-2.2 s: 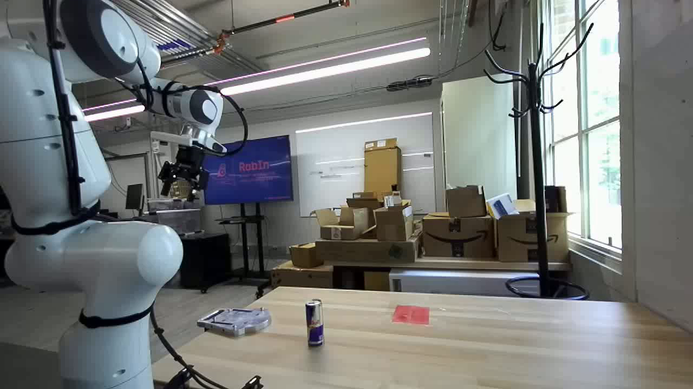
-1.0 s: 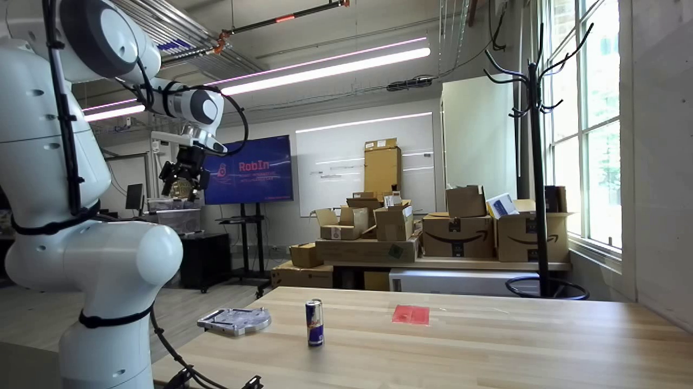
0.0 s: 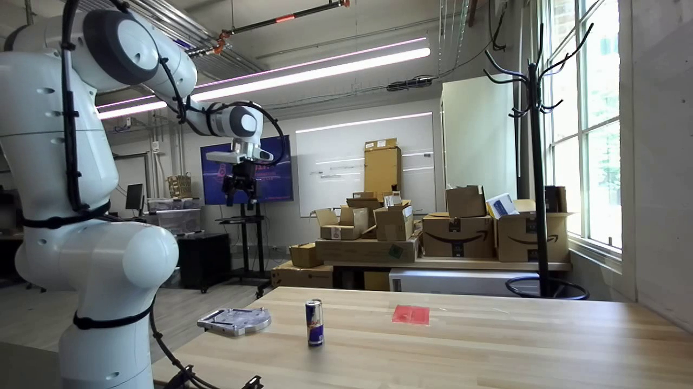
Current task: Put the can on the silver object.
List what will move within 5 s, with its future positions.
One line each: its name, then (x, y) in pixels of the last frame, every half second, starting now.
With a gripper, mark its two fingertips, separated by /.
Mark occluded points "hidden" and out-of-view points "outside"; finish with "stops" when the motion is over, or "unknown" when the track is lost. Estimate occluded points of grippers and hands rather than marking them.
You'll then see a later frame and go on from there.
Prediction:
gripper: (250, 210)/(230, 207) (269, 218)/(251, 213) (286, 233)/(269, 228) (298, 254)/(283, 248) (314, 271)/(298, 264) (320, 279)/(304, 273) (324, 282)/(306, 278) (321, 299)/(303, 295) (327, 307)/(309, 303) (327, 312)/(309, 308) (326, 315)/(308, 311)

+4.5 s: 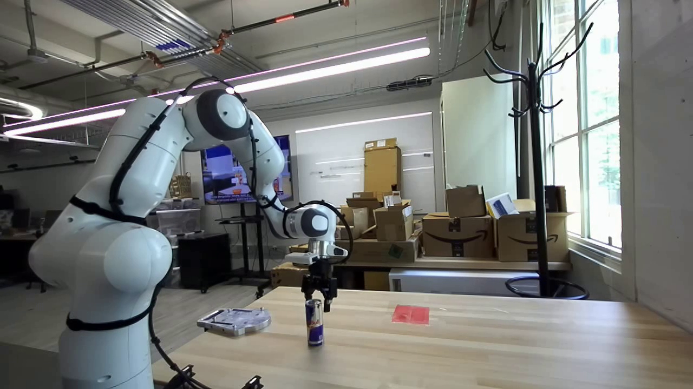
blue and silver Red Bull can: (314, 322) (315, 323) (315, 323) (313, 317) (287, 285) (249, 271) (237, 272) (240, 272) (240, 278) (240, 284) (243, 290)
gripper: (327, 312)/(309, 308) (326, 315)/(308, 311) (322, 320)/(309, 316) (320, 315)/(309, 312) (293, 281)/(282, 278) (255, 269)/(243, 267) (244, 269)/(231, 268) (249, 268)/(235, 269) (249, 274)/(234, 276) (248, 279)/(234, 281) (251, 285)/(237, 286)

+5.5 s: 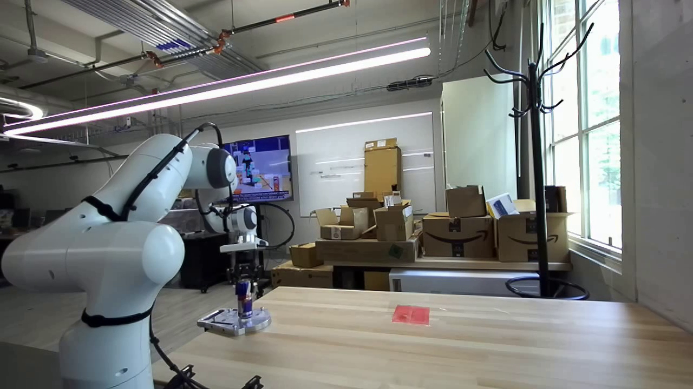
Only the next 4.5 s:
gripper: (253, 293)/(239, 294) (254, 293)/(240, 294) (256, 289)/(234, 291) (247, 263)/(225, 264) (263, 243)/(241, 241) (273, 238)/(251, 235) (278, 240)/(256, 238) (286, 246)/(264, 245) stops

